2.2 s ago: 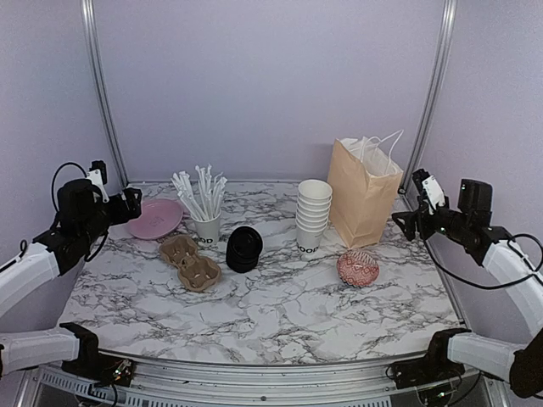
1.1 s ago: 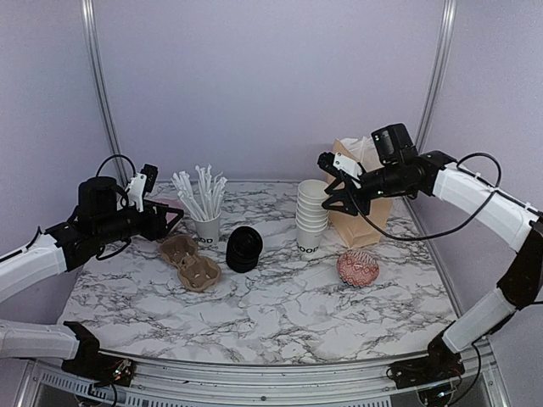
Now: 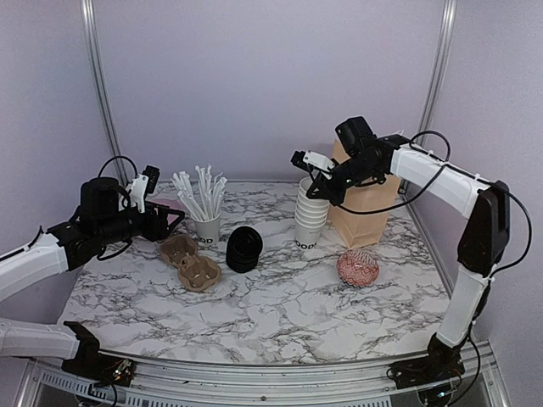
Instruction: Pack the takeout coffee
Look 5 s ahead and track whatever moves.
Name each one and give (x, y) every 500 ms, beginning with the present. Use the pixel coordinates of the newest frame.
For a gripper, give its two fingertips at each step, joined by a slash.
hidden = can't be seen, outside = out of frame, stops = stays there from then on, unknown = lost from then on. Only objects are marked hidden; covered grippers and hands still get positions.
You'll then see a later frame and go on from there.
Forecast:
white paper cup: (312, 202) (308, 182) (307, 175) (311, 224) (292, 283) (288, 293) stops
white paper cup: (311, 208) (305, 202) (300, 197) stops
stack of white paper cups: (310, 217) (304, 212) (299, 208) stops
robot's left gripper: (169, 210)/(183, 215) (170, 211)/(184, 216) (172, 214)/(186, 219) (178, 217)/(190, 222) (186, 228)/(202, 234) (206, 232)/(223, 237) (223, 227)/(241, 231) (224, 233)/(239, 238) (228, 234)/(234, 236) (223, 230)/(237, 235) (227, 230)/(240, 234)
robot's right gripper: (308, 196)/(308, 196) (299, 181)/(299, 181) (305, 158)/(305, 158) (313, 237)/(313, 236) (296, 292)/(296, 291) (291, 299)/(291, 297) (298, 291)/(295, 275) (316, 258)/(316, 241) (318, 263)/(318, 247) stops

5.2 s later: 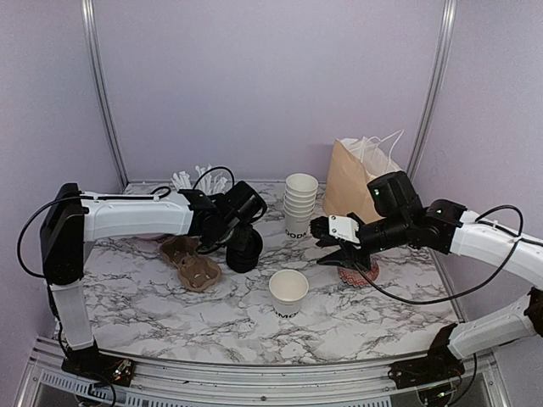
black cup lid: (245, 242) (244, 242) (245, 234) (255, 228) (266, 223) (276, 219) (283, 217) (285, 211) (287, 211) (287, 215) (288, 220)
black cup lid: (244, 246) (244, 246) (244, 241) (246, 256) (248, 272) (249, 285) stops
robot's left gripper: (227, 232)/(238, 235) (229, 232)/(237, 235) (229, 229)/(232, 230) (238, 209)/(241, 210) (253, 208)/(255, 209) (270, 211)/(272, 212) (278, 207)/(280, 209) (280, 202)/(282, 203) (282, 203)/(284, 204) (280, 197)/(286, 201) (279, 209)/(285, 212)
robot's right gripper: (319, 261)/(319, 245) (319, 261)/(319, 245) (320, 260)/(320, 244) (327, 193)/(335, 171) (320, 204)/(317, 195) (312, 210)/(298, 207) (302, 204)/(289, 207) (301, 210)/(287, 213) (302, 209)/(287, 213) (300, 210)/(290, 212) (304, 206)/(297, 208)

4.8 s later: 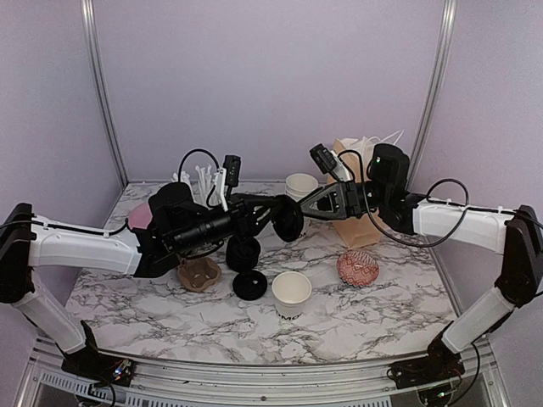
black cup lid: (287, 218) (290, 223) (278, 221) (283, 226) (284, 223) (287, 223) (293, 229) (296, 259) (296, 278) (293, 280) (292, 282)
robot's left gripper: (275, 202)/(281, 205) (282, 219)/(284, 220) (268, 216)/(270, 217) (275, 218)/(276, 219) (278, 214)/(278, 215) (278, 211)/(280, 213) (241, 220)/(263, 236) (197, 224)/(225, 233) (195, 228)/(223, 237) stops
robot's right gripper: (302, 208)/(294, 209) (303, 209)/(297, 210) (311, 199)/(311, 193) (304, 220)/(292, 218) (294, 230)/(284, 230) (292, 224)/(284, 225) (295, 236)/(295, 223) (302, 284)/(300, 261) (304, 289)/(301, 266) (300, 287)/(296, 264) (301, 292)/(297, 269)

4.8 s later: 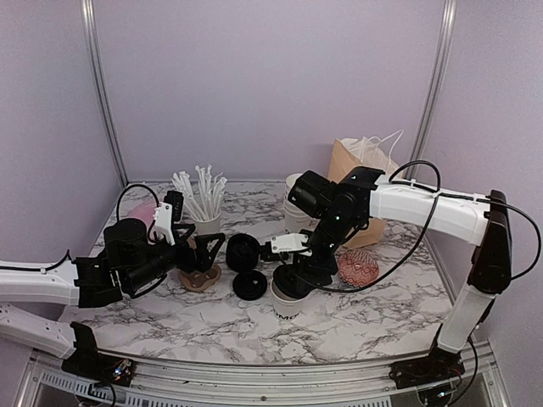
white paper cup: (289, 296) (289, 296) (288, 297) (287, 298) (287, 300) (287, 300) (287, 300) (287, 300) (287, 301) (286, 305) (289, 307)
black cup lid: (292, 282) (292, 282) (290, 279) (289, 284) (287, 288) (287, 289) (288, 289) (288, 289) (288, 290) (287, 294) (290, 297)
robot's left gripper: (195, 228)/(224, 237) (195, 229)/(224, 238) (195, 229)/(224, 237) (195, 229)/(224, 238) (196, 233)/(225, 241) (220, 254)/(243, 255) (251, 278)/(268, 273) (257, 285)/(271, 281) (258, 287)/(271, 282) (257, 291)/(270, 287) (258, 286)/(272, 283)
robot's right gripper: (300, 292)/(296, 269) (300, 292)/(296, 269) (299, 290)/(295, 266) (299, 294)/(295, 271) (297, 299)/(292, 274) (303, 285)/(299, 252) (325, 277)/(328, 268) (315, 282)/(317, 278) (309, 284)/(310, 280) (306, 291)/(306, 288) (306, 289)/(307, 287)

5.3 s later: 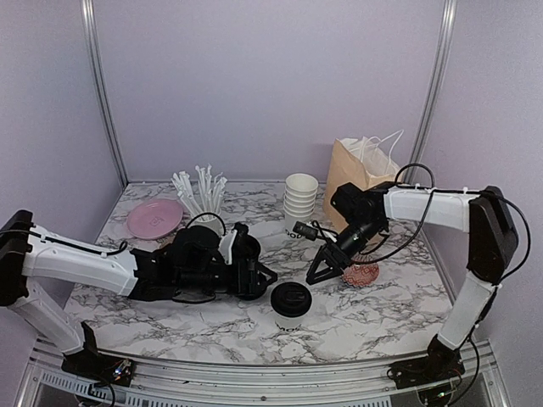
white paper cup: (290, 309) (291, 308) (292, 307) (292, 305) (293, 304) (293, 303) (294, 301) (293, 301) (292, 300) (291, 299) (309, 287)
black cup lid: (291, 298) (291, 298) (293, 297) (294, 296) (294, 295) (295, 293) (295, 291) (295, 291) (293, 290) (292, 289) (311, 276)
robot's left gripper: (257, 279)/(276, 277) (257, 308)/(280, 313) (264, 311)/(287, 316) (266, 312)/(288, 314) (275, 312)/(295, 311) (272, 315)/(286, 309) (268, 312)/(284, 307) (212, 222)/(244, 226) (185, 227)/(217, 229) stops
robot's right gripper: (309, 282)/(310, 277) (303, 271)/(305, 265) (297, 277)/(299, 270) (297, 280)/(298, 273) (297, 281)/(298, 275) (296, 282)/(297, 276) (302, 269)/(303, 258) (321, 296)/(308, 258) (299, 304)/(287, 272) (294, 301)/(286, 276) (299, 299)/(292, 275)

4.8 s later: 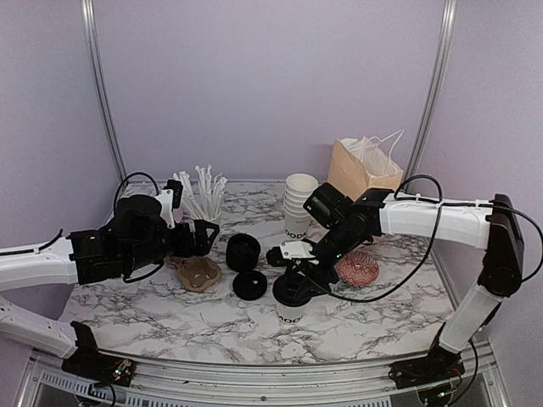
white paper cup: (292, 299) (342, 264) (375, 255) (403, 252) (408, 250) stops
white paper cup: (300, 196) (300, 196) (300, 196) (300, 196) (300, 196) (300, 196) (300, 196) (300, 196) (298, 190) (295, 175) (297, 169)
stack of white paper cups: (299, 208) (299, 208) (299, 208) (299, 208) (299, 208) (299, 208) (299, 208) (299, 208) (296, 202) (291, 197) (288, 206)
black cup lid: (293, 289) (346, 251) (380, 243) (408, 242) (412, 240) stops
robot's left gripper: (186, 229)/(218, 229) (192, 229)/(224, 229) (204, 227)/(233, 229) (208, 230)/(236, 233) (208, 230)/(236, 232) (208, 230)/(234, 232) (206, 235)/(230, 237) (203, 242)/(227, 245) (205, 243)/(228, 245) (207, 247)/(230, 249) (210, 243)/(233, 245)
robot's right gripper: (295, 300)/(288, 276) (337, 260)/(335, 235) (408, 242)/(418, 226) (406, 244)/(419, 233) (408, 233)/(425, 218) (355, 197)/(360, 181) (294, 193)/(299, 180) (293, 198)/(296, 193) (295, 191)/(295, 190) (287, 174)/(287, 174) (288, 170)/(288, 169)

